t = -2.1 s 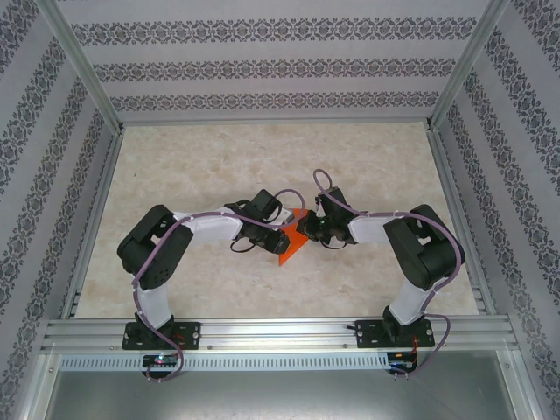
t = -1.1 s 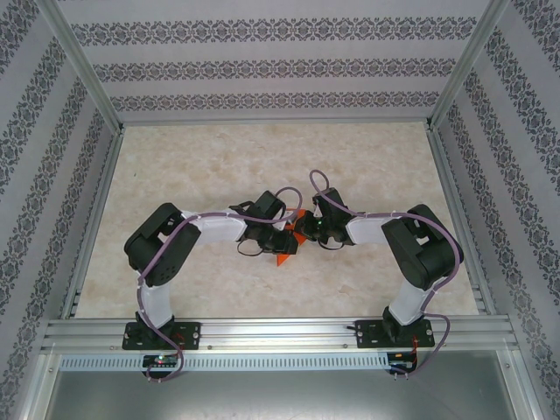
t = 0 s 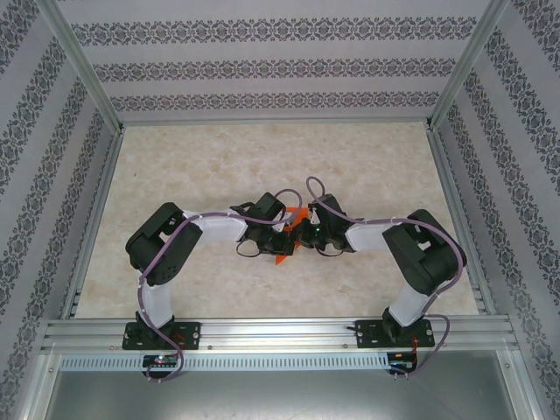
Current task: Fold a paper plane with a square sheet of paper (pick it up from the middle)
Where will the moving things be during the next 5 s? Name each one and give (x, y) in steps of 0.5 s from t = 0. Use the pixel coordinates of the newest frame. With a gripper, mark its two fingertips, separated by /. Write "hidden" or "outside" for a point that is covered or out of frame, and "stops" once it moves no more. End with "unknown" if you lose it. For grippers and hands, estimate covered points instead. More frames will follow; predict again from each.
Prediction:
robot's left gripper: (291, 254)/(292, 254) (285, 260)/(287, 260) (278, 268)/(280, 268) (278, 268)/(279, 268) (273, 268)/(275, 268) (280, 248)/(283, 248) (279, 247)/(280, 247) stops
robot's right gripper: (290, 238)/(291, 238) (290, 237)/(290, 238) (289, 236)/(289, 237) (286, 236)/(287, 237) (287, 236)/(288, 237) (289, 236)/(291, 236) (294, 236)/(296, 238) (302, 234)/(305, 235) (296, 235)/(297, 236) (301, 232)/(303, 233) (310, 219)/(315, 223)

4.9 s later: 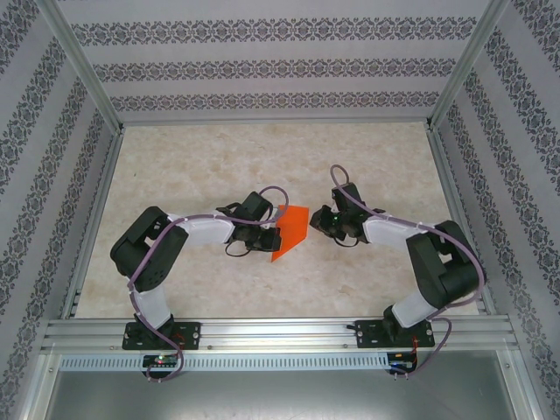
robot's left gripper: (277, 247)/(278, 247) (276, 231)/(277, 231) (276, 233)/(276, 233) (274, 237)/(274, 237) (272, 236)/(274, 236) (265, 236)/(270, 236) (264, 242)/(273, 245) (269, 252)/(278, 258) (266, 250)/(275, 256) stops
robot's right gripper: (311, 224)/(315, 226) (302, 227)/(310, 232) (289, 233)/(298, 238) (286, 232)/(293, 235) (287, 234)/(291, 236) (288, 236)/(289, 237) (281, 238)/(282, 238) (281, 236)/(284, 239) (285, 229)/(288, 232) stops

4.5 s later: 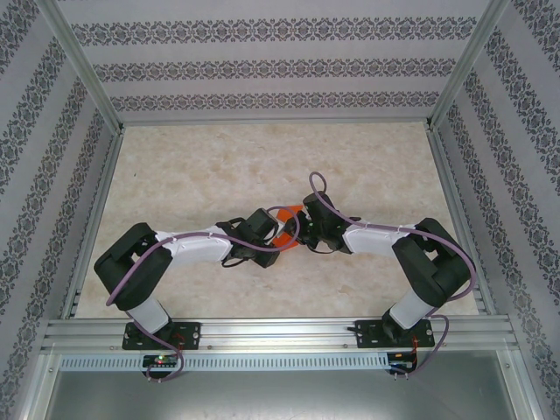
robot's right gripper: (284, 230)/(286, 232) (283, 229)/(284, 230) (283, 229)/(284, 230) (283, 231)/(286, 233) (281, 231)/(283, 233) (282, 231)/(283, 231) (282, 231)/(283, 232) (282, 231)/(285, 232) (292, 219)/(302, 227) (293, 219)/(298, 223) (279, 223)/(282, 225)

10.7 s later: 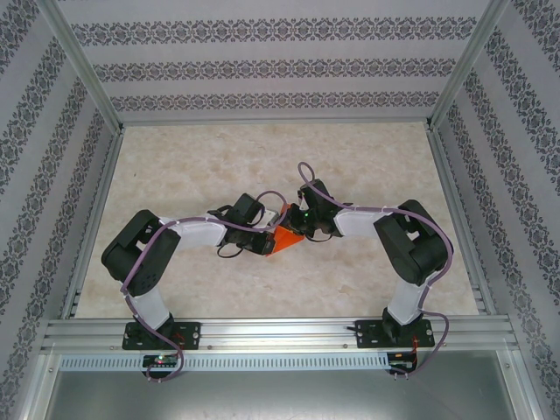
robot's left gripper: (272, 248)/(272, 248) (272, 249)/(273, 249) (272, 249)/(273, 249) (272, 249)/(273, 249) (272, 248)/(273, 248) (272, 248)/(273, 248) (261, 233)/(265, 233) (267, 233)/(271, 232) (268, 241)/(273, 240) stops

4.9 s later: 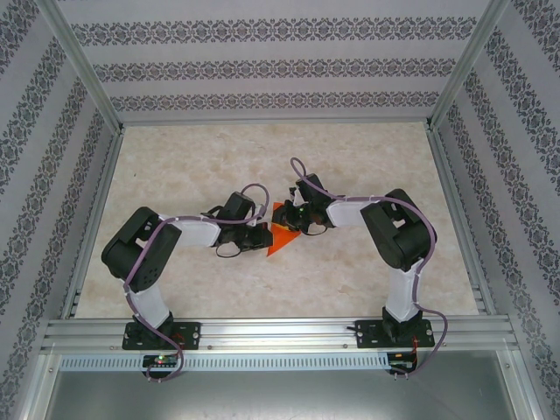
robot's left gripper: (272, 244)/(272, 244) (269, 245)/(270, 244) (269, 244)/(270, 244) (269, 244)/(270, 244) (269, 244)/(270, 244) (267, 244)/(269, 243) (262, 232)/(262, 232) (275, 236)/(275, 236) (277, 248)/(277, 247) (278, 250)/(278, 250) (271, 264)/(272, 264)

